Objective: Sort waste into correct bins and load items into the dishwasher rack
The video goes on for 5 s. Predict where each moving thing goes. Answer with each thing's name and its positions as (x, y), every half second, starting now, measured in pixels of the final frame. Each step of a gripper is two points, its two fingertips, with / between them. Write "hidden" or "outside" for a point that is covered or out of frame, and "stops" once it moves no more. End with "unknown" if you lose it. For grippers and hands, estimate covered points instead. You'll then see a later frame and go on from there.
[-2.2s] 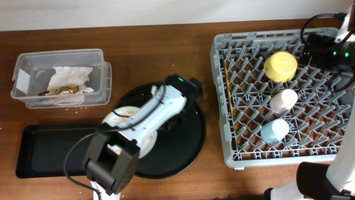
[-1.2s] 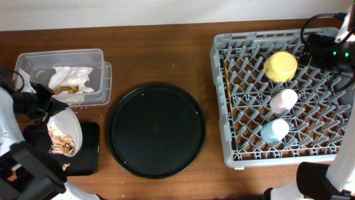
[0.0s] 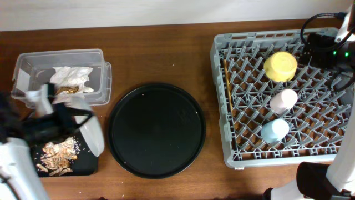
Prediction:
white plate: (89, 127) (121, 131) (153, 135) (159, 136) (159, 136) (159, 136) (173, 109) (195, 80) (226, 56) (233, 62) (234, 64)
robot's left gripper: (86, 113)/(86, 113) (174, 128)/(174, 128) (117, 97)/(133, 90) (27, 118)/(57, 93) (24, 118)/(54, 94) stops
robot's right gripper: (305, 54)/(345, 63) (305, 54)/(345, 63) (305, 54)/(345, 64) (229, 61)/(254, 65) (176, 135)/(198, 125) (179, 136)/(189, 135) (182, 140)/(182, 140) (281, 66)/(281, 66) (264, 55)/(264, 55) (256, 54)/(256, 54) (227, 55)/(260, 55)

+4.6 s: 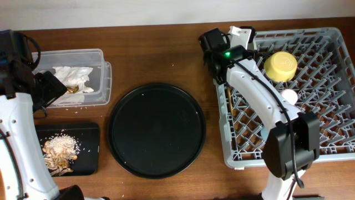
robot's left gripper: (24, 118)/(54, 94) (24, 118)/(55, 94) (24, 118)/(54, 94) (24, 119)/(54, 94) (24, 118)/(54, 94) (24, 118)/(54, 94) (24, 118)/(54, 94) (43, 116)/(75, 94) (90, 135)/(117, 126) (85, 131)/(113, 125) (85, 130)/(115, 127)
robot's right gripper: (255, 57)/(255, 57) (236, 59)/(275, 61) (268, 138)/(305, 143) (263, 136)/(291, 140) (244, 120)/(271, 113) (252, 120)/(280, 120) stops

